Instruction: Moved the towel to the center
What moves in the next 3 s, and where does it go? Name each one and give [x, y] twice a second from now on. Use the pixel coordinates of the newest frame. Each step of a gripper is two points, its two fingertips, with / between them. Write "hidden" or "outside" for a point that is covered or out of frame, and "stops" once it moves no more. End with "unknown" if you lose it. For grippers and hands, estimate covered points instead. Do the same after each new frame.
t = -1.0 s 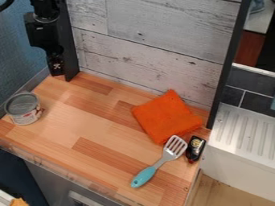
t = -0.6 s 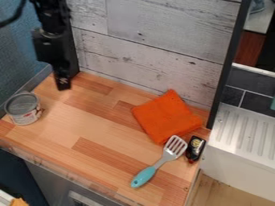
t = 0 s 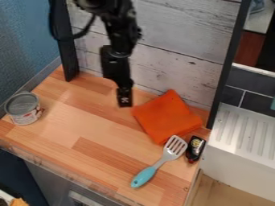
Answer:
orange folded towel: [167, 117] [167, 117] [167, 118] [140, 109] [115, 103] [113, 105] [110, 107]
black robot gripper: [125, 106]/[127, 97] [154, 124]/[156, 115] [161, 132]/[163, 125] [134, 123]/[136, 116] [102, 108]/[105, 101] [84, 119]/[87, 111] [72, 126]/[75, 118]

